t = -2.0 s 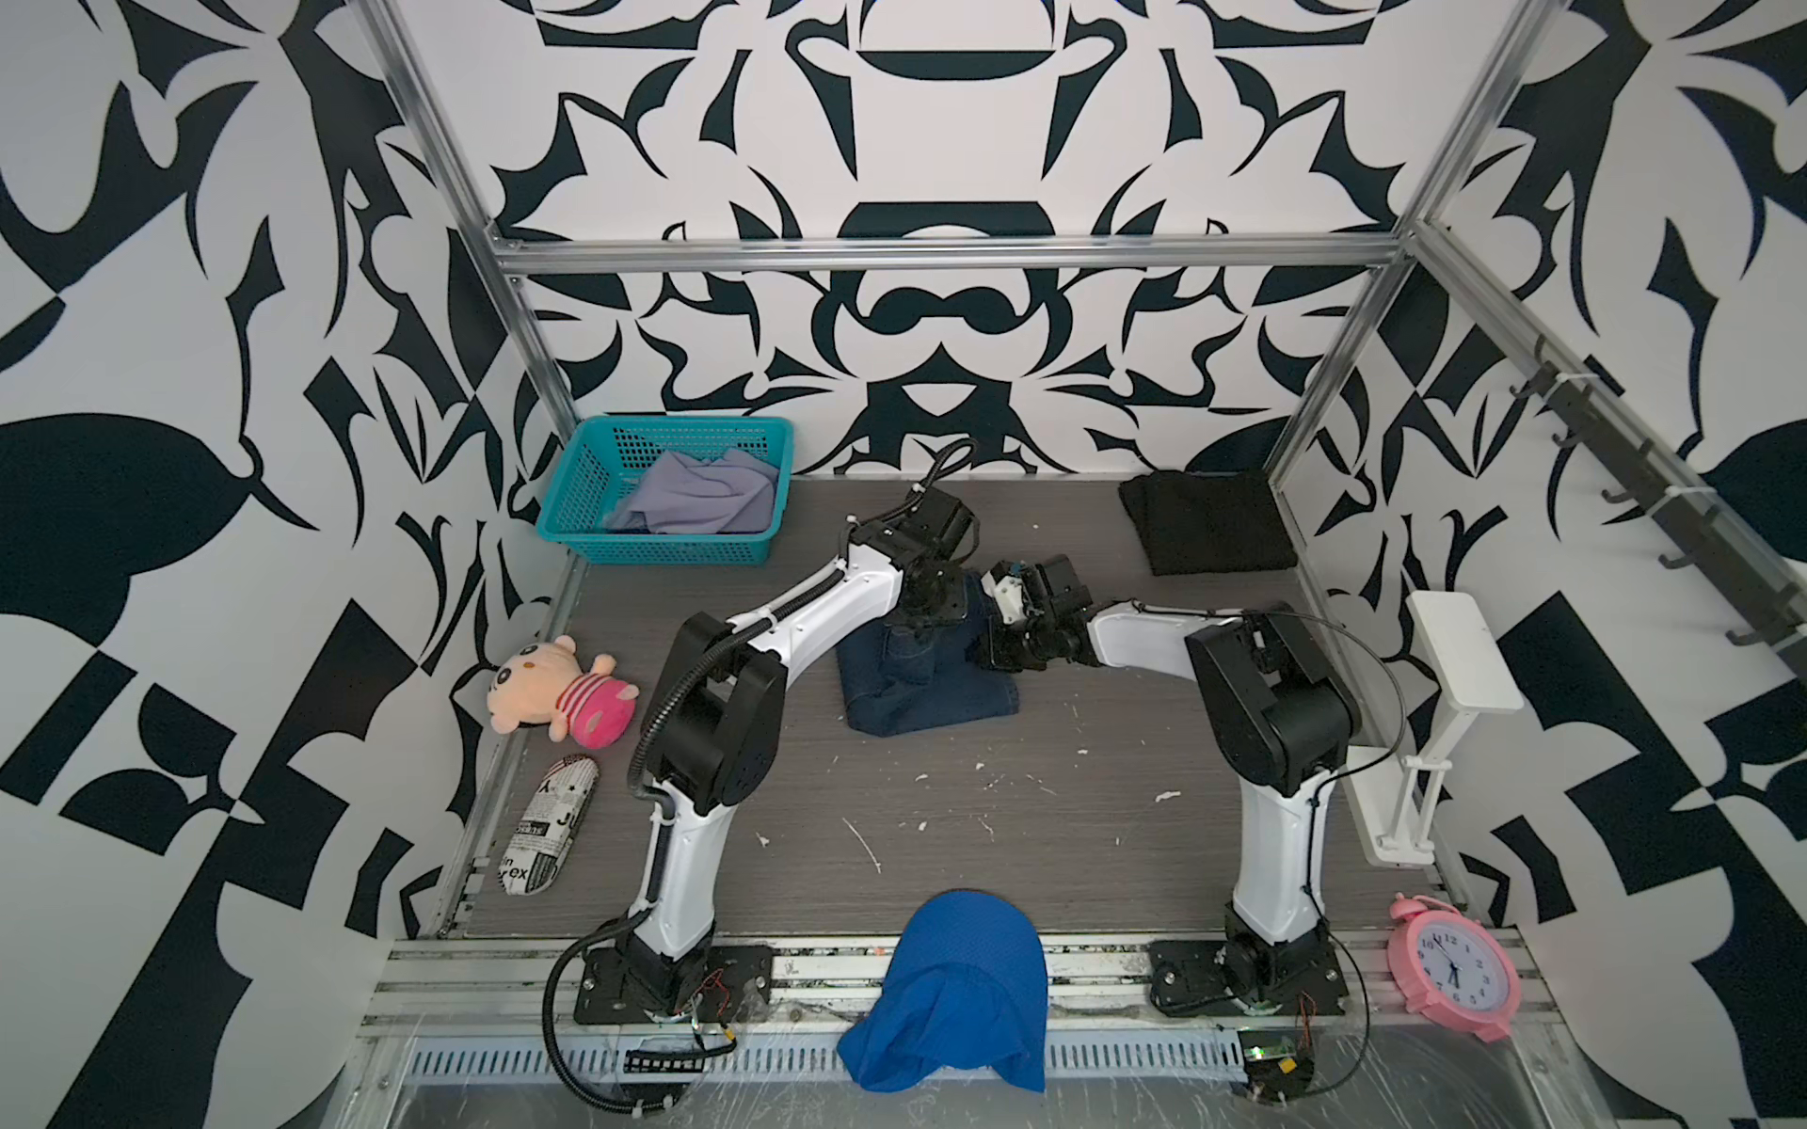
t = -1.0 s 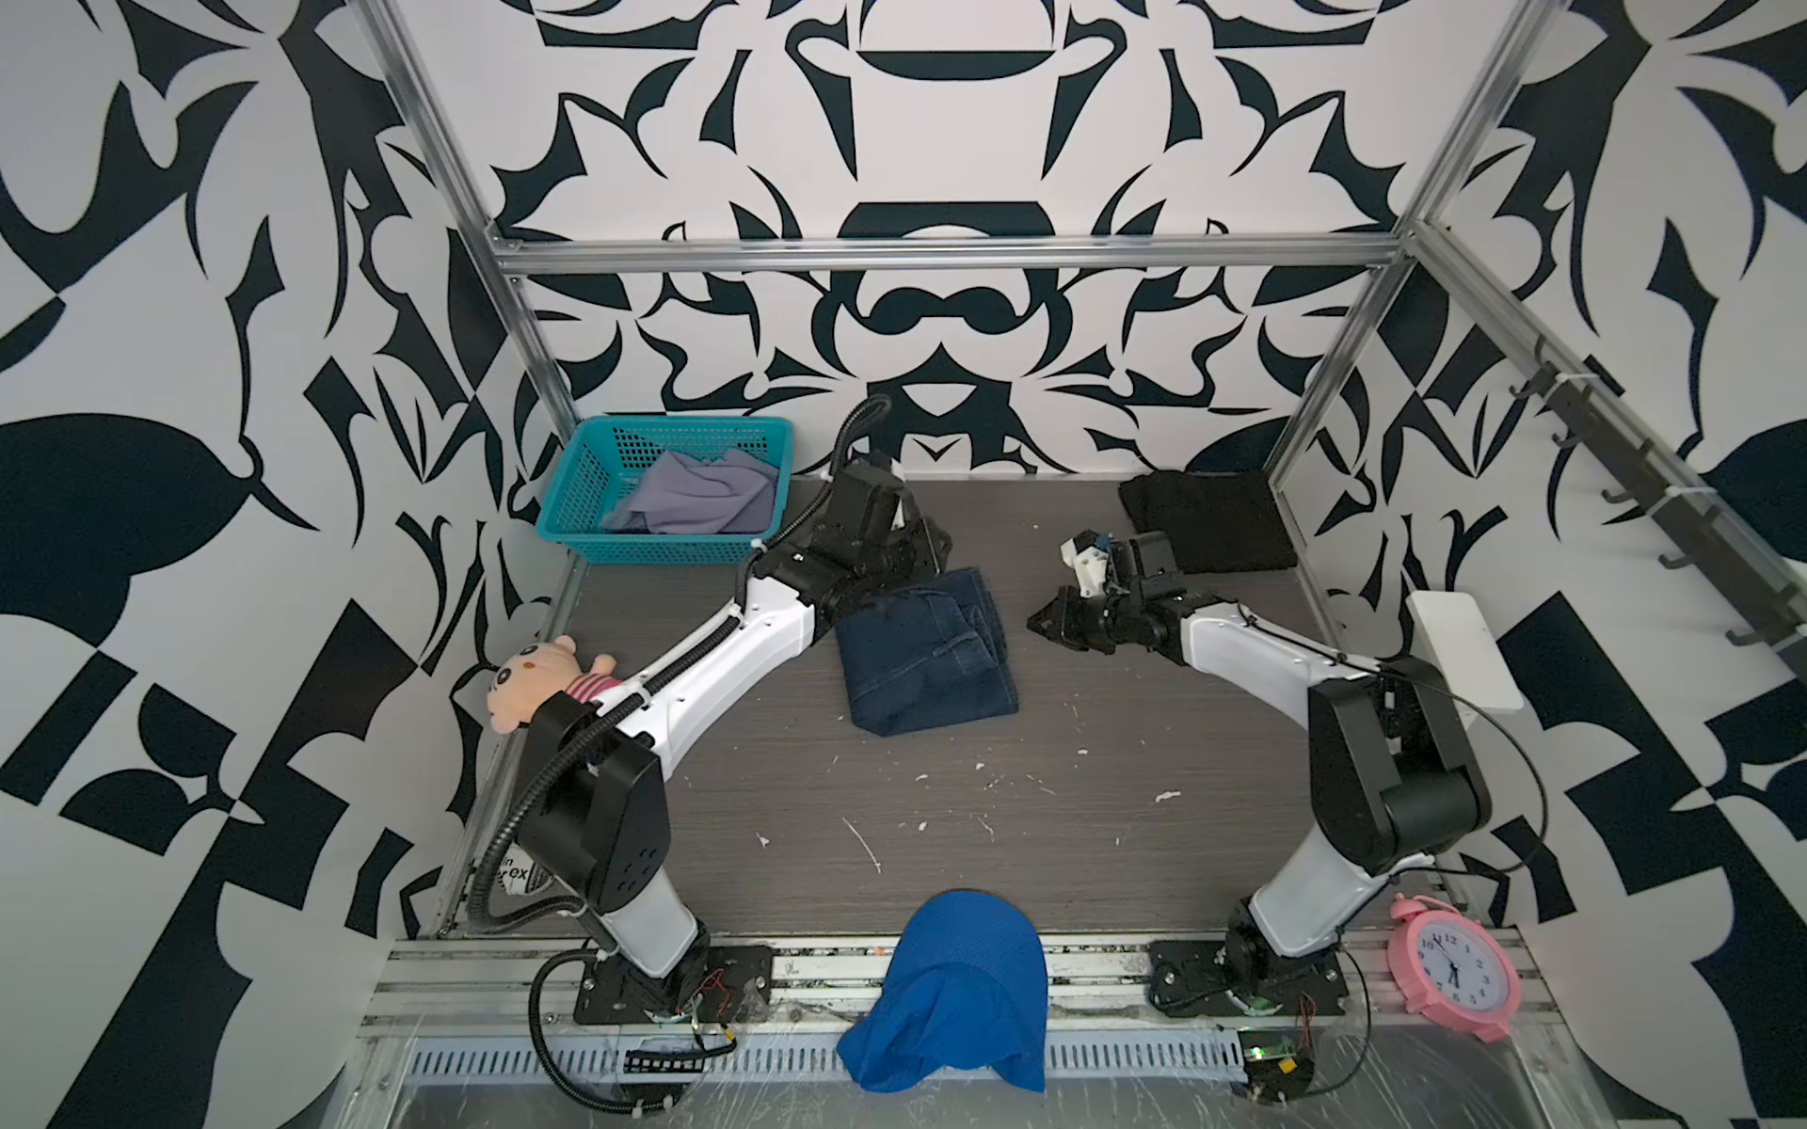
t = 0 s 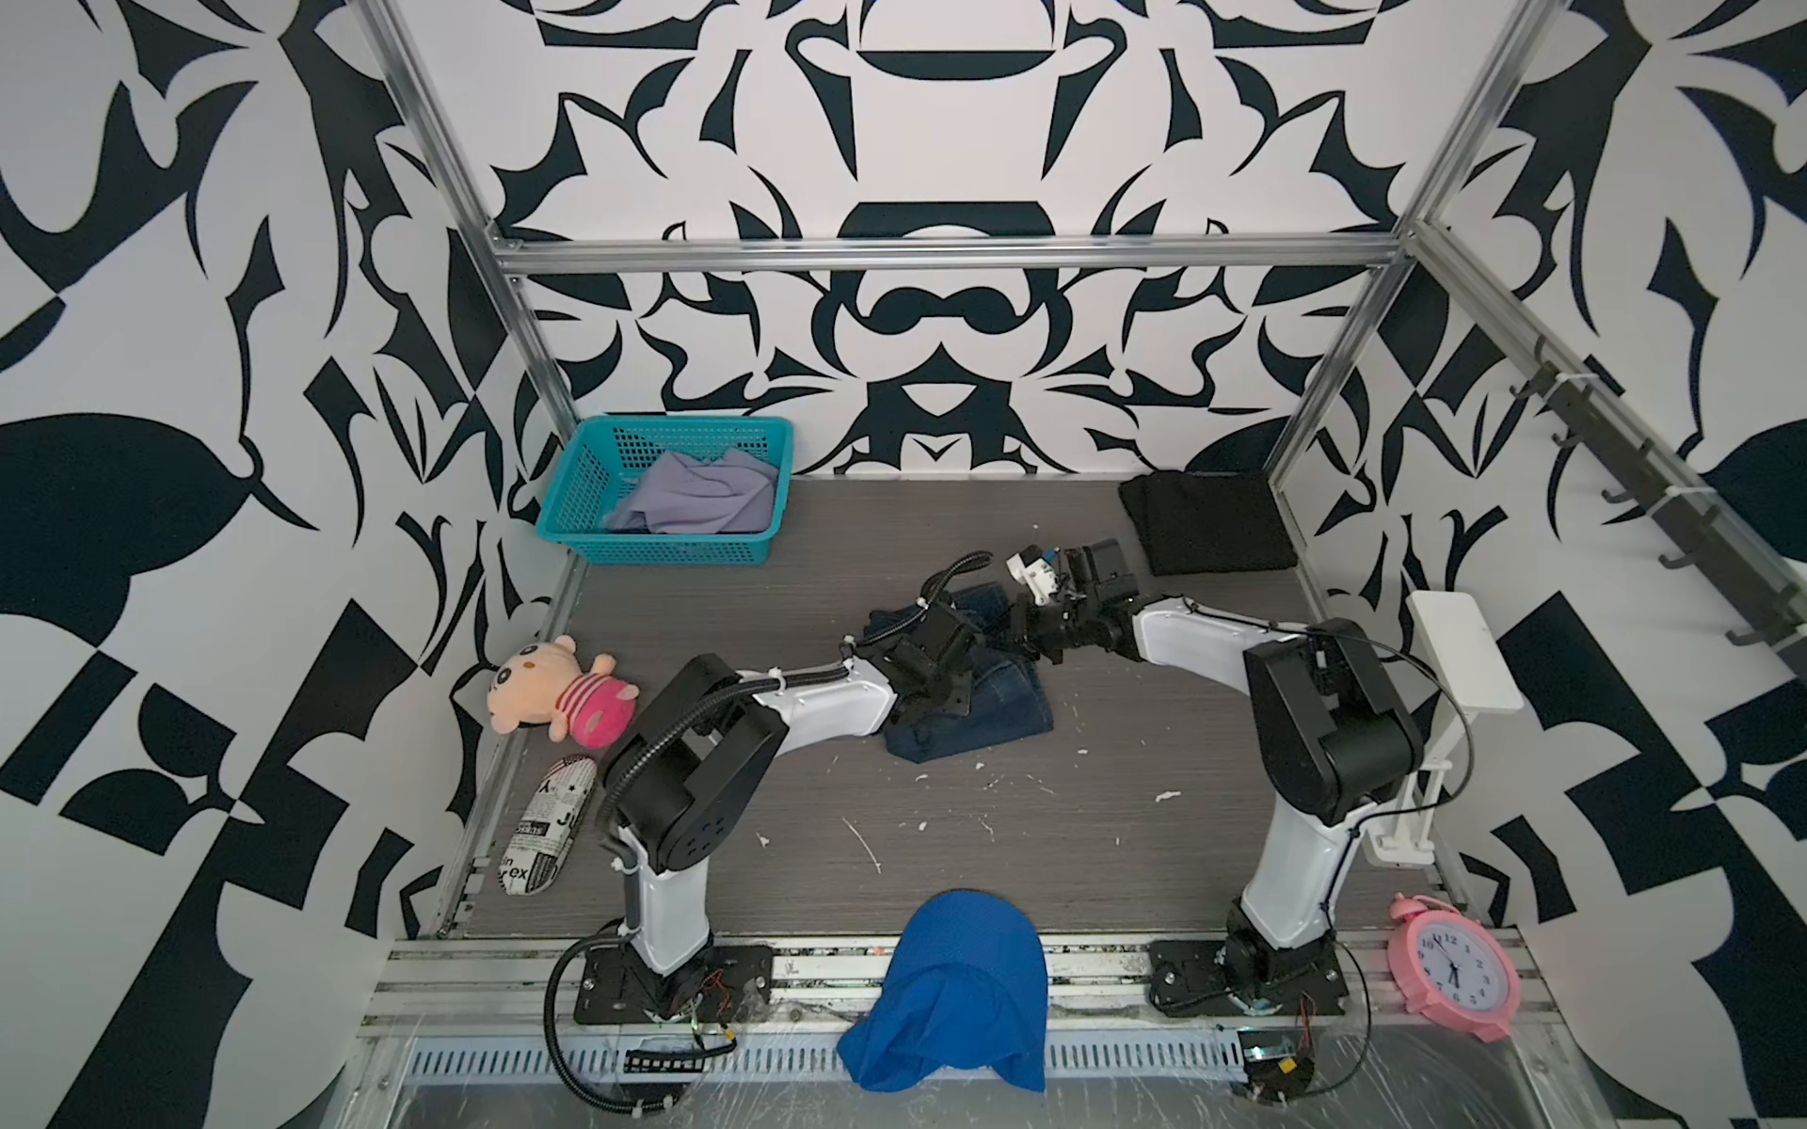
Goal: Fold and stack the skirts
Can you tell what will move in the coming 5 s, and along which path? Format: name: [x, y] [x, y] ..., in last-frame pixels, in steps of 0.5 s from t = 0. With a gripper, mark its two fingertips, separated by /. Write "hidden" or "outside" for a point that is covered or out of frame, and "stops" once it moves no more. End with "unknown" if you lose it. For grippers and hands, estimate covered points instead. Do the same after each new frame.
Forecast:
left gripper: [949, 714]/[966, 700] [881, 672]/[895, 655] [885, 672]/[901, 657] [884, 669]/[901, 655] [891, 704]/[906, 689] [896, 727]/[907, 708] [886, 694]/[892, 669] [886, 654]/[891, 631] [900, 640]/[907, 615] [939, 691]/[951, 673] [950, 708]/[964, 690]
right gripper: [997, 644]/[997, 629] [974, 677]/[974, 666] [976, 651]/[976, 640] [965, 694]/[965, 683] [967, 700]/[967, 687] [974, 690]/[974, 676] [974, 668]/[974, 654] [974, 634]/[974, 620] [979, 605]/[979, 590] [1005, 640]/[1005, 620] [1006, 660]/[1006, 640]

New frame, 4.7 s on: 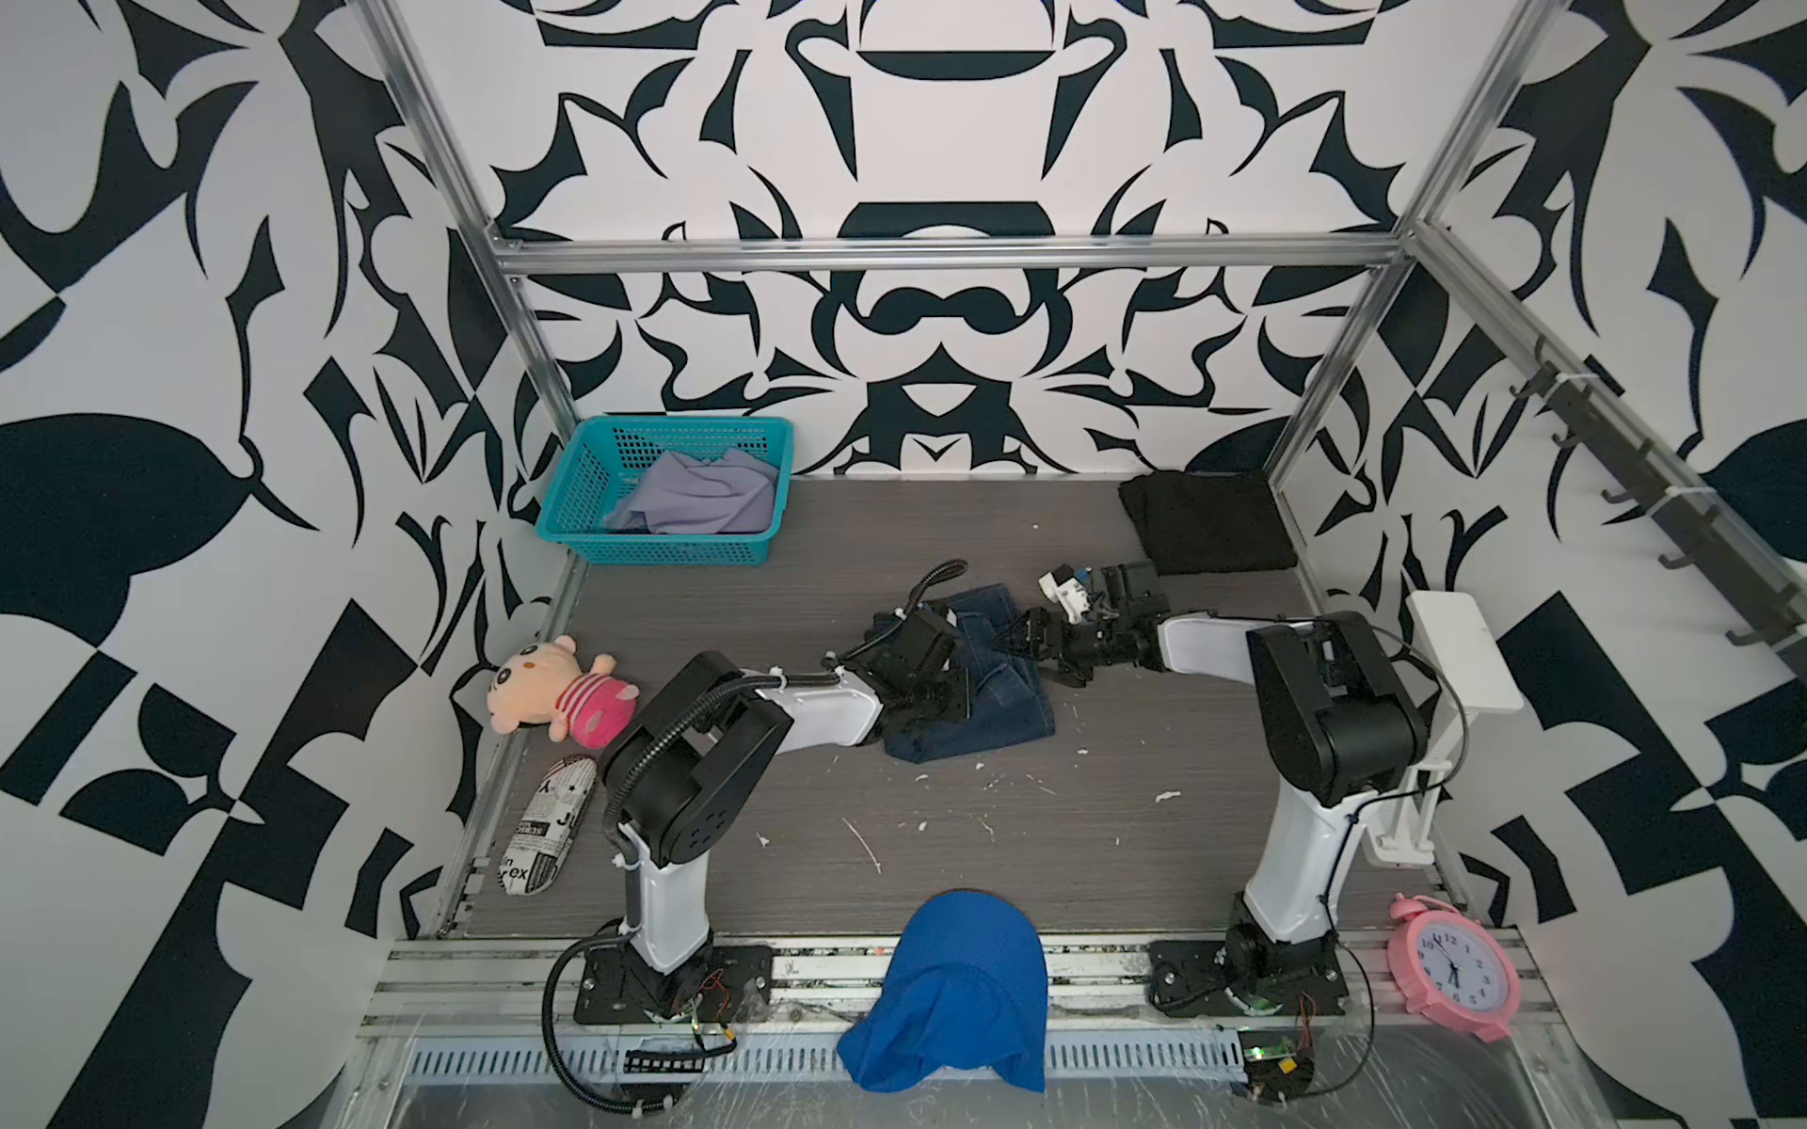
blue denim skirt: [960, 675] [960, 675] [972, 655] [1005, 613] [1057, 558] [1115, 498] [1184, 461] [1231, 447] [1235, 468] [1231, 467] [1234, 446]
left gripper: [952, 708]/[966, 692] [950, 708]/[964, 690] [929, 676]/[939, 640] [897, 638]/[904, 580] [880, 652]/[888, 590] [870, 672]/[876, 609] [862, 682]/[869, 616] [855, 690]/[864, 623] stops
right gripper: [1014, 652]/[1014, 629] [1002, 664]/[1002, 645] [1012, 639]/[1012, 624] [1043, 585]/[1043, 574] [1092, 534]/[1092, 522] [1156, 489]/[1156, 477] [1201, 472]/[1201, 459] [1238, 470]/[1238, 456] [1245, 498]/[1245, 484] [1246, 499]/[1246, 485] [1251, 476]/[1251, 462]

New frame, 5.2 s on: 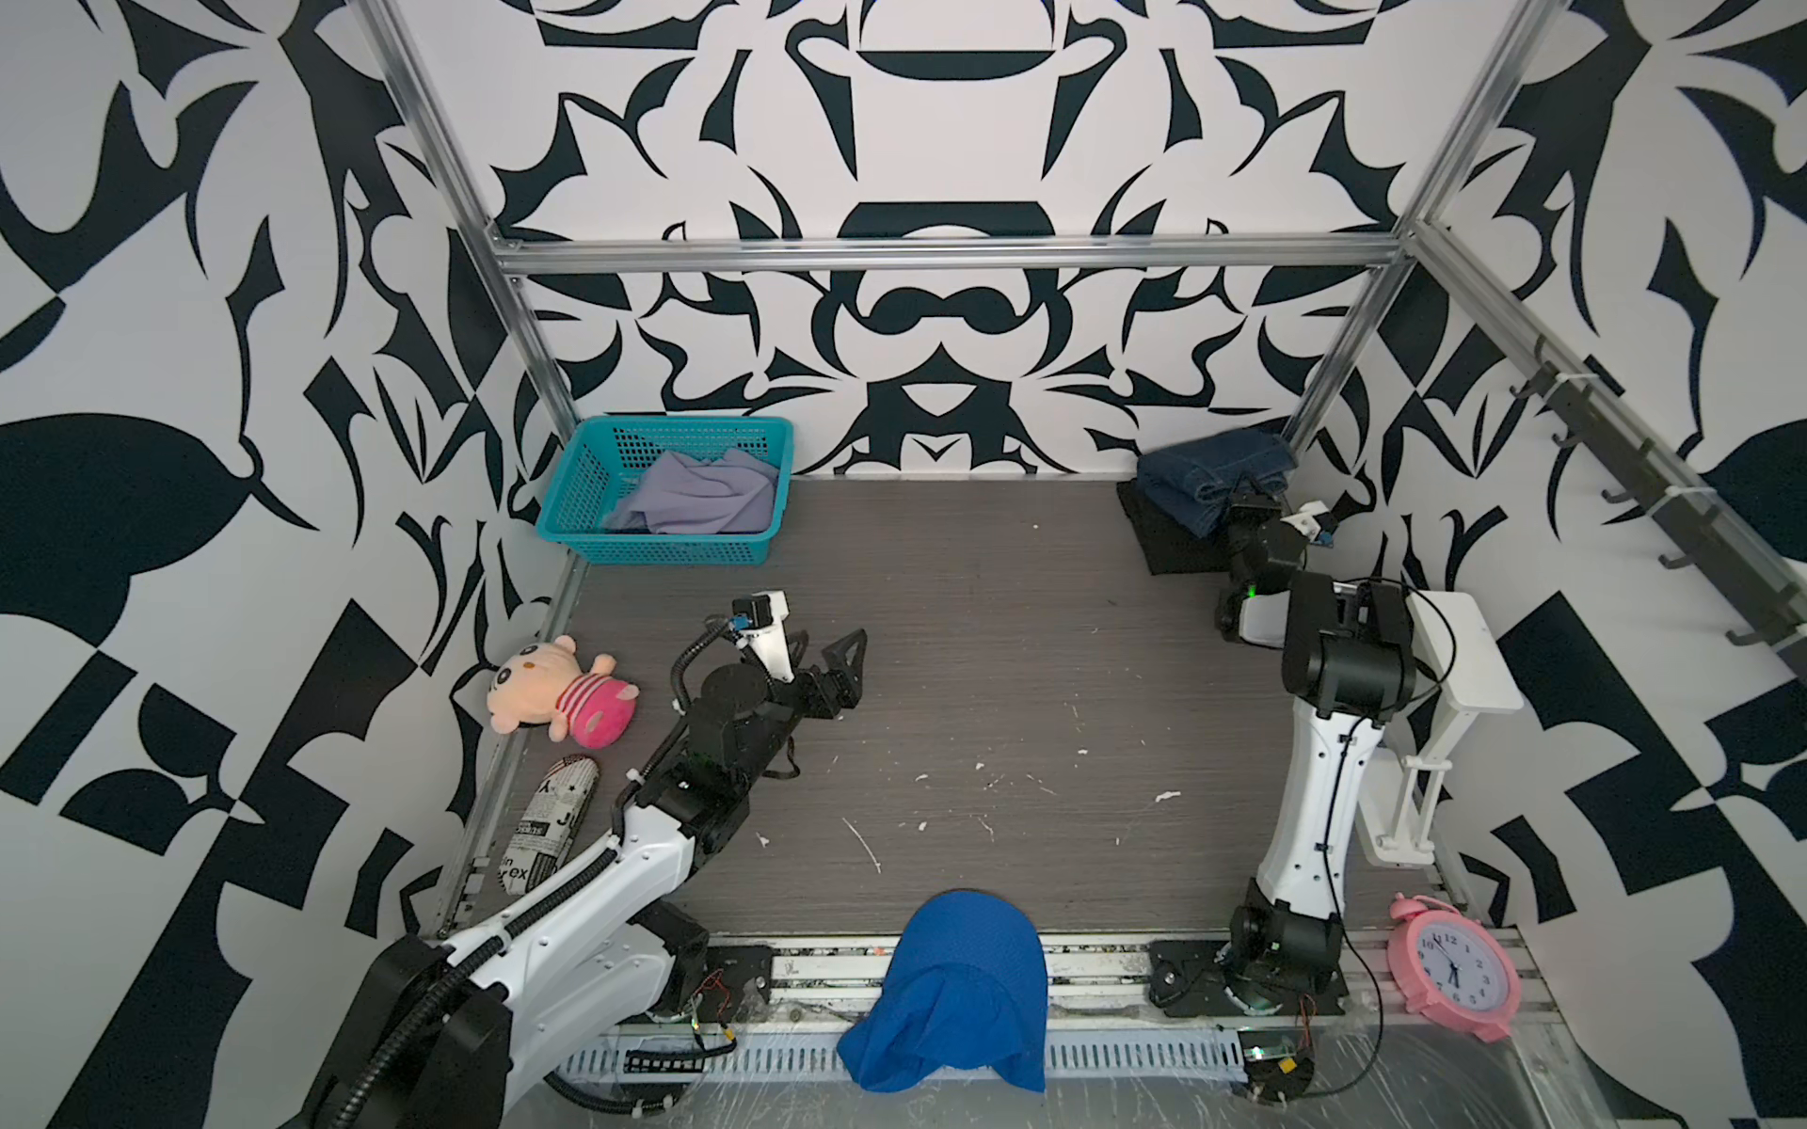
blue denim skirt: [1214, 477] [1203, 508] [1200, 511] [1200, 512] [1200, 513] [1200, 514] [1200, 514] [1203, 514] [1211, 508] [1211, 480] [1221, 472]
right gripper: [1234, 511]/[1234, 497] [1220, 553]/[1228, 542] [1211, 548]/[1225, 533] [1180, 535]/[1193, 523] [1149, 523]/[1161, 513] [1118, 511]/[1129, 502] [1146, 519]/[1160, 514] [1160, 528]/[1175, 522] [1175, 519]/[1189, 514] [1186, 485]/[1200, 480] [1188, 471]/[1202, 465]

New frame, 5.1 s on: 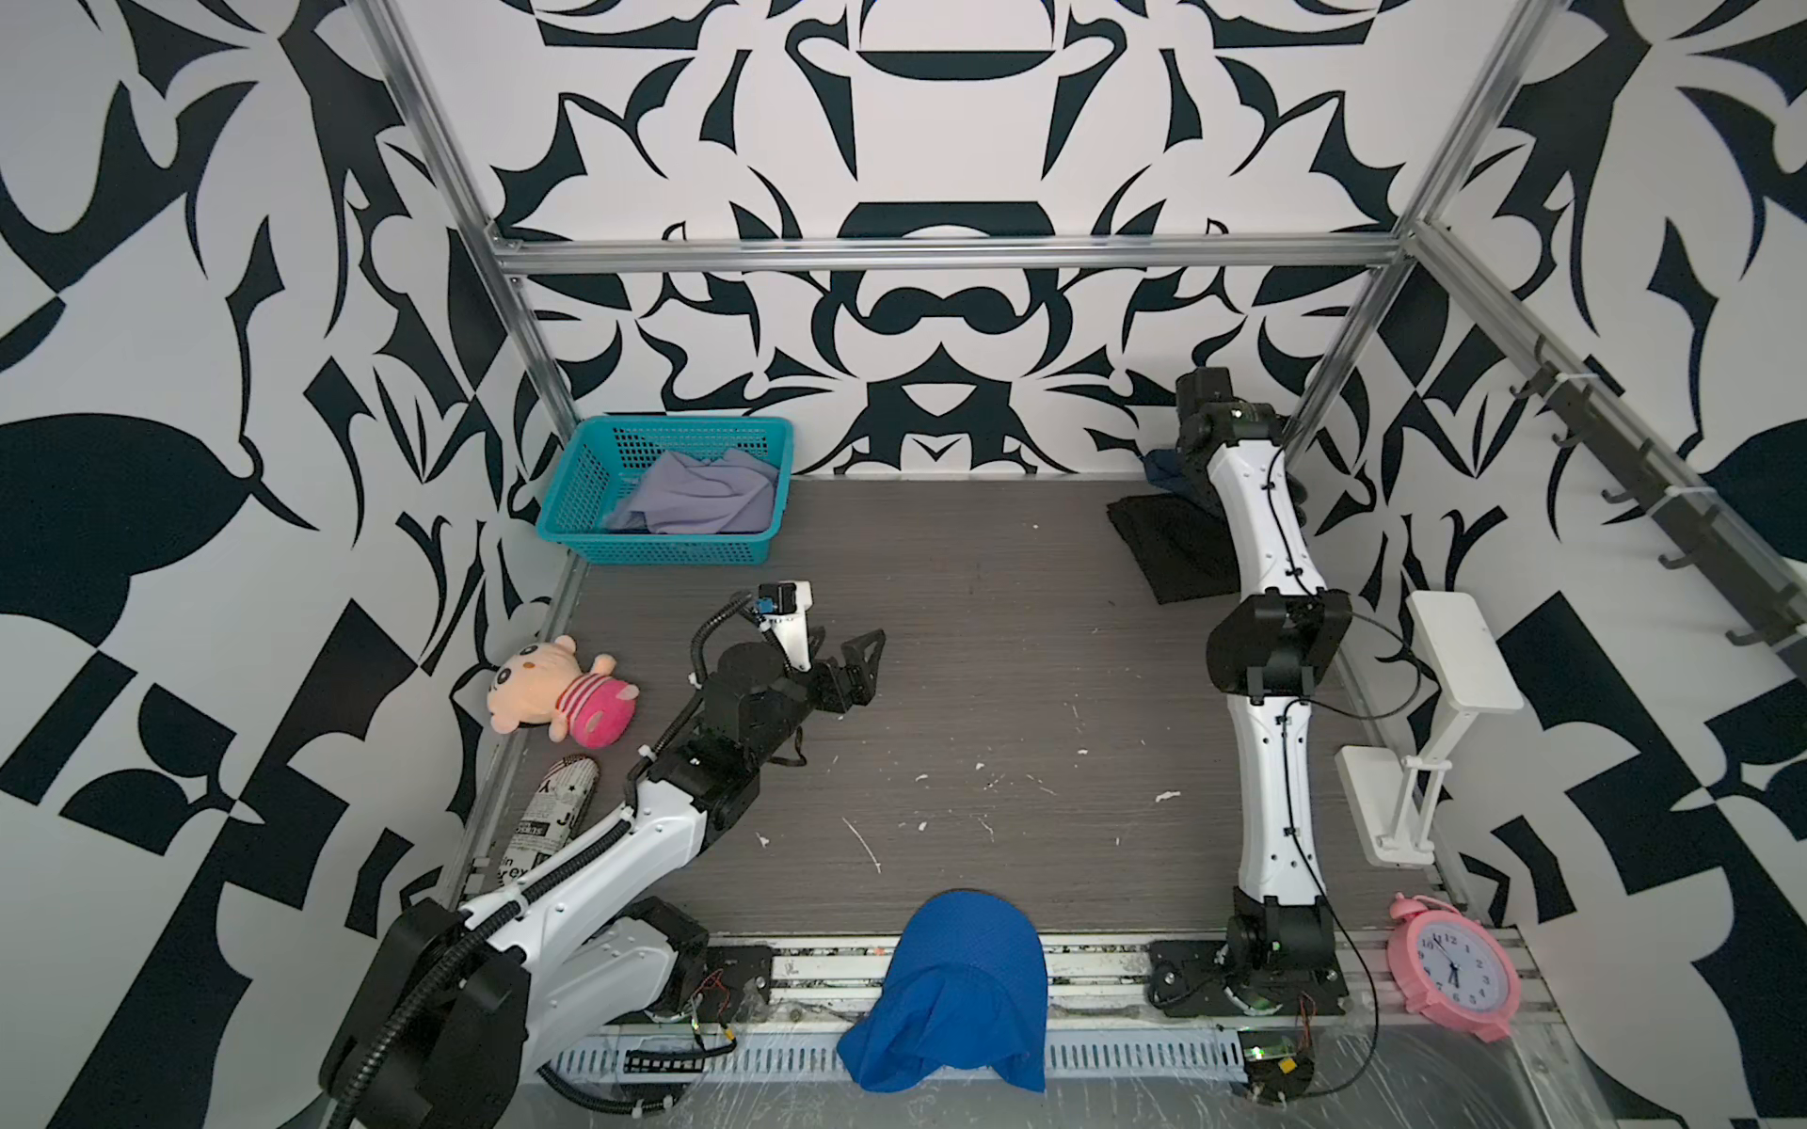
blue denim skirt: [1223, 471] [1257, 477] [1251, 485] [1225, 517] [1215, 529] [1205, 533] [1201, 533] [1198, 536] [1199, 521] [1197, 508] [1196, 505]
right gripper: [1189, 469]/[1203, 463] [1197, 461]/[1211, 455] [1176, 473]/[1190, 468] [1127, 508]/[1141, 503] [1104, 526]/[1118, 520] [1134, 514]/[1147, 504] [1215, 534]/[1218, 518] [1230, 554]/[1230, 537] [1216, 545]/[1216, 528] [1207, 532]/[1207, 515] [1196, 514]/[1207, 483]

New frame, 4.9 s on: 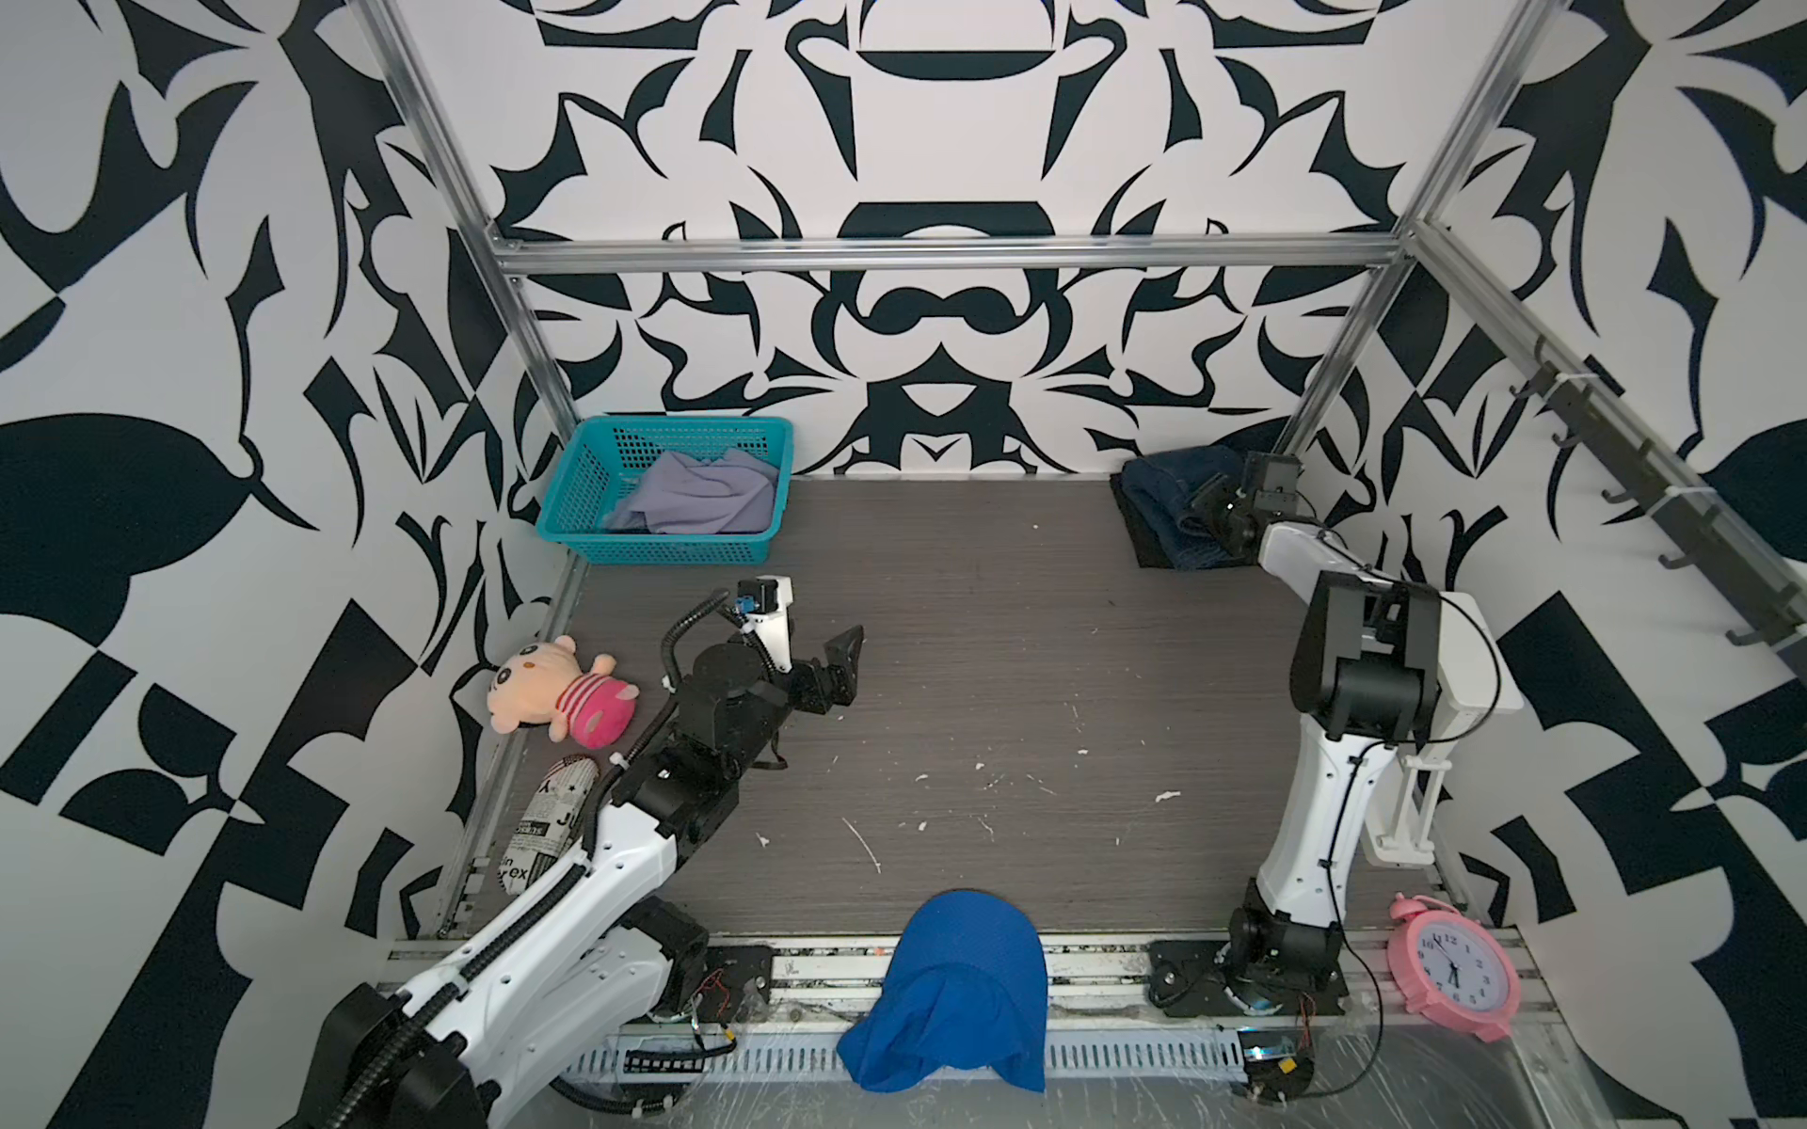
lavender skirt: [695, 497] [695, 497] [695, 497] [695, 497] [695, 497] [695, 497] [695, 497] [696, 495] [681, 468] [755, 466] [922, 504]
left gripper: [850, 697]/[861, 627] [845, 636]/[851, 571] [726, 514]/[736, 477] [675, 500]/[686, 475] [664, 513]/[675, 489] [654, 478]/[665, 454] [666, 501]/[679, 480] [667, 500]/[678, 484] [647, 427]/[653, 412] [711, 375]/[715, 361] [860, 385]/[865, 371]
right gripper: [1194, 517]/[1206, 488] [1205, 503]/[1214, 462] [1078, 568]/[1069, 528] [1042, 603]/[1025, 562] [969, 627]/[946, 593] [869, 616]/[841, 590] [850, 603]/[820, 578] [872, 589]/[839, 564] [893, 578]/[859, 552] [940, 585]/[914, 556] [1019, 602]/[1007, 571]

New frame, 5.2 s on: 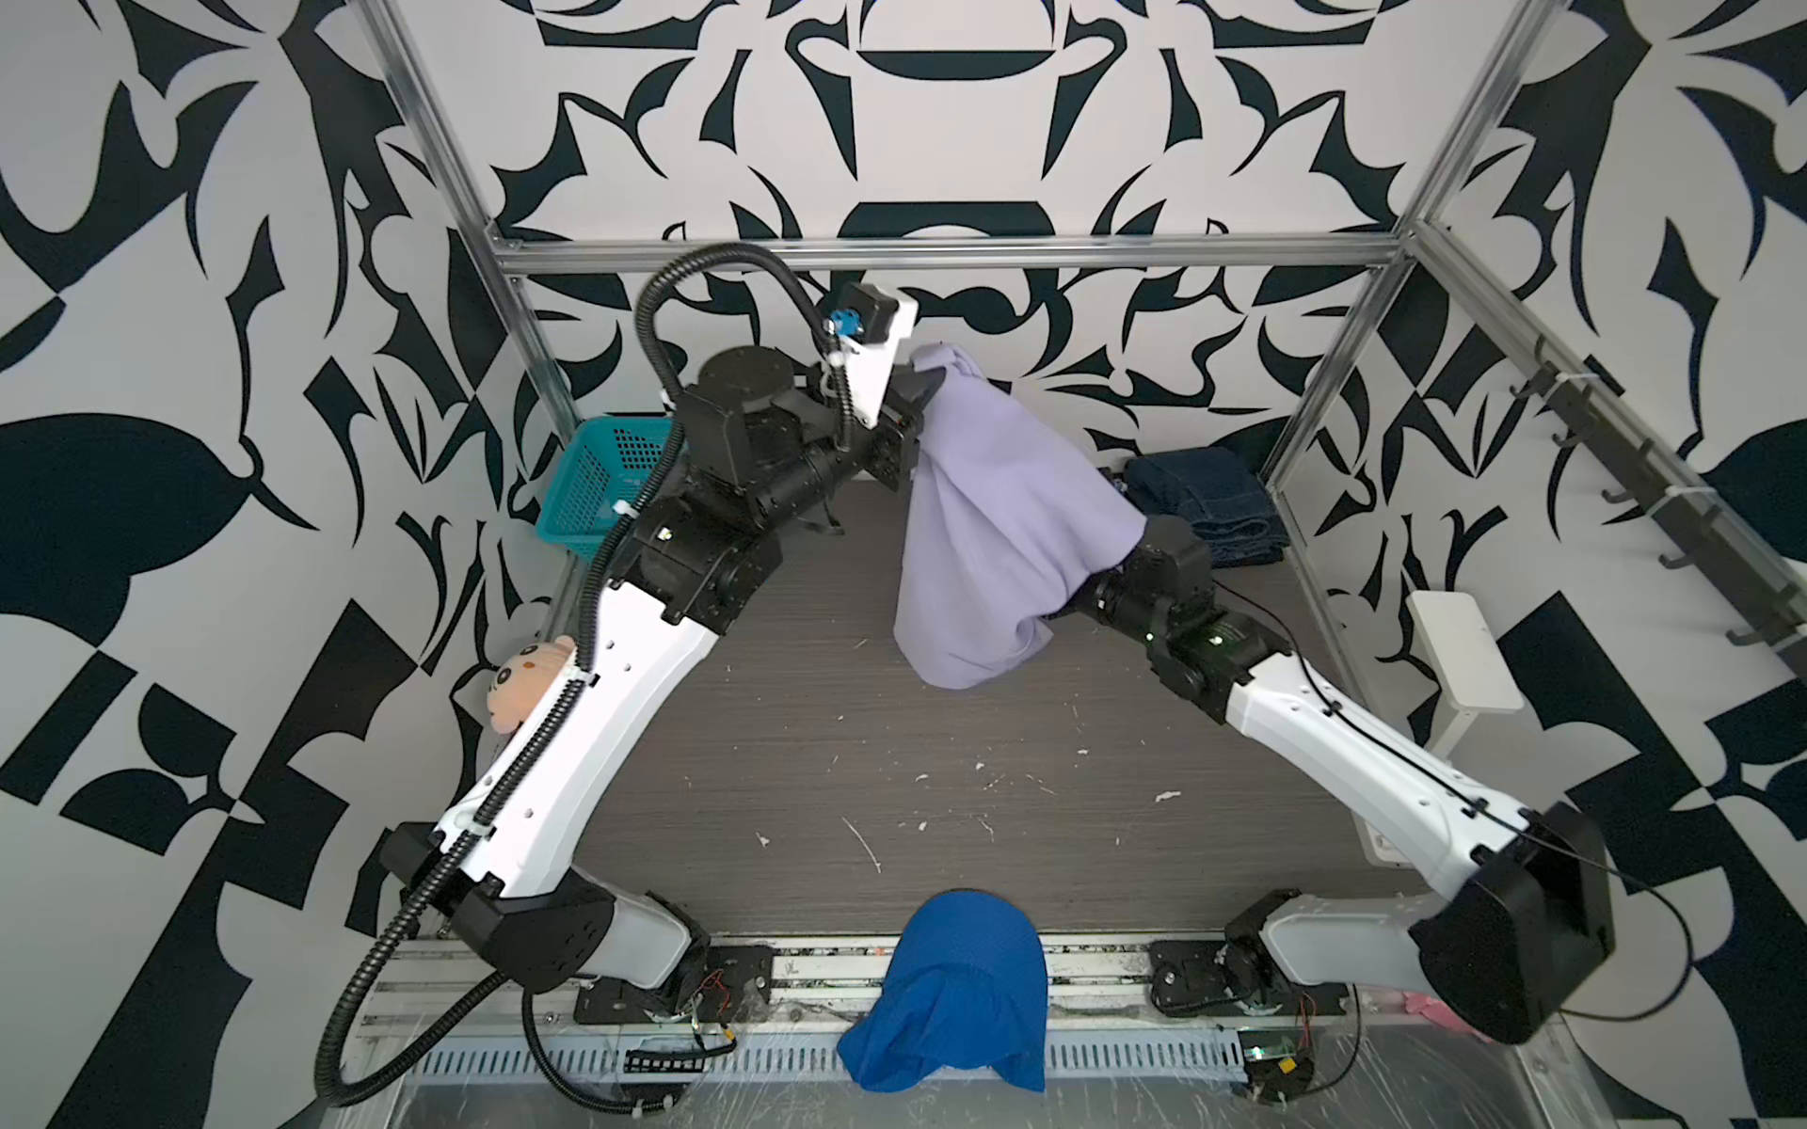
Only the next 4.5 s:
lavender skirt: [999, 522] [962, 640] [957, 652] [957, 652] [957, 652] [956, 648] [962, 629] [969, 609] [1008, 607] [1050, 601]
left gripper: [929, 390]/[935, 375] [946, 563]/[955, 547] [936, 628]/[950, 593] [926, 674]/[939, 622] [940, 701]/[950, 660] [944, 708]/[957, 670] [938, 723]/[955, 675] [932, 737]/[952, 681] [943, 756]/[974, 694] [1005, 773]/[1062, 711]
right gripper: [1056, 610]/[1050, 579] [1051, 657]/[1033, 606] [1034, 699]/[1022, 657] [1029, 715]/[1014, 677] [1024, 739]/[1008, 712] [1013, 730]/[1003, 719] [1012, 641]/[1005, 630] [1011, 552]/[1007, 541] [1033, 511]/[1031, 500] [1045, 517]/[1039, 502]

